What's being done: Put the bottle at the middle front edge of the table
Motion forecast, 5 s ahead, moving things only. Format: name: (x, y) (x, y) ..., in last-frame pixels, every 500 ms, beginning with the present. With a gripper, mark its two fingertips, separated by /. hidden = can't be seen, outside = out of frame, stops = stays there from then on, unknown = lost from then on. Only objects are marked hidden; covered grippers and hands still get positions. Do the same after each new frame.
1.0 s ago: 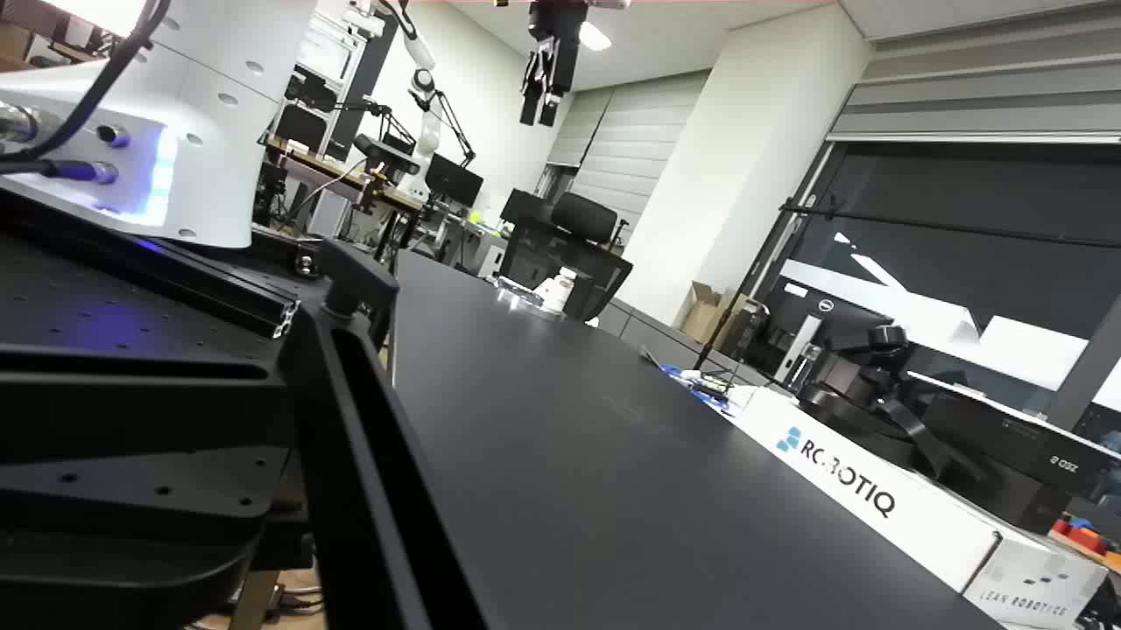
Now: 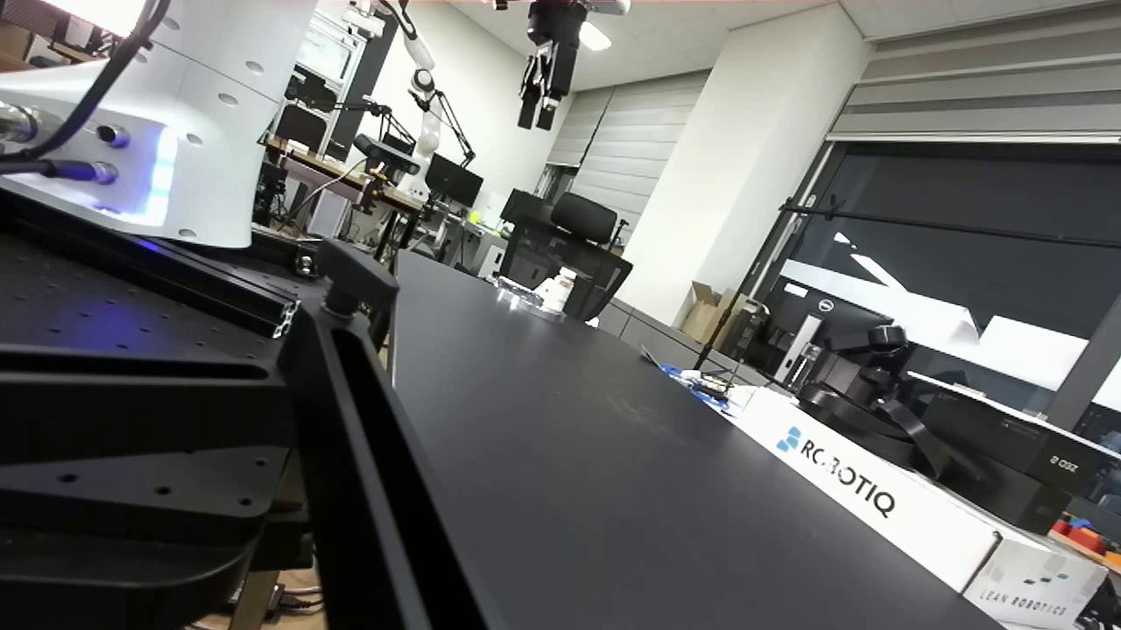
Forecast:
gripper: (544, 129)/(527, 128) (572, 155)/(554, 149) (585, 197)/(567, 187) (589, 204)/(571, 194) (589, 208)/(571, 198) (592, 220)/(574, 210) (589, 245)/(571, 233) (580, 260)/(562, 248) (580, 265)/(561, 255) (590, 264)/(569, 255) (590, 273)/(569, 266)

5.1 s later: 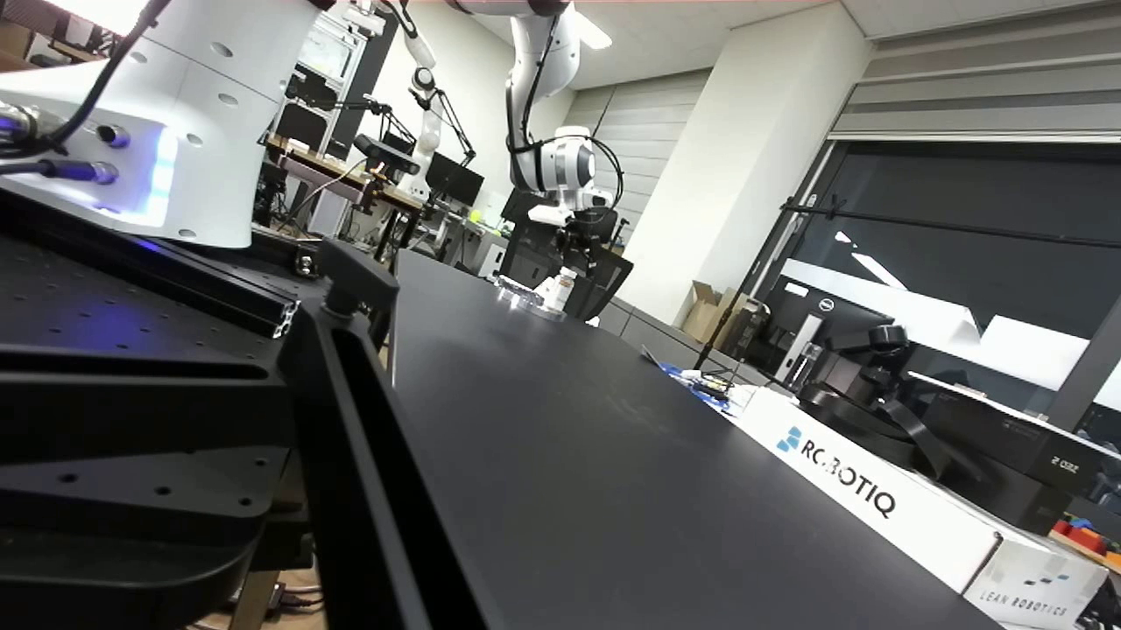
small white bottle: (559, 290) (559, 290) (560, 289) (573, 281) (585, 272) (606, 265) (656, 273) (702, 290) (702, 297) (731, 324) (770, 364)
gripper: (590, 274)/(569, 268) (583, 282)/(562, 275) (572, 288)/(560, 284) (576, 281)/(565, 276) (595, 267)/(583, 262) (619, 260)/(604, 256) (673, 263)/(656, 260) (721, 285)/(702, 284) (718, 286)/(700, 285) (750, 309)/(731, 307) (784, 356)/(768, 352)

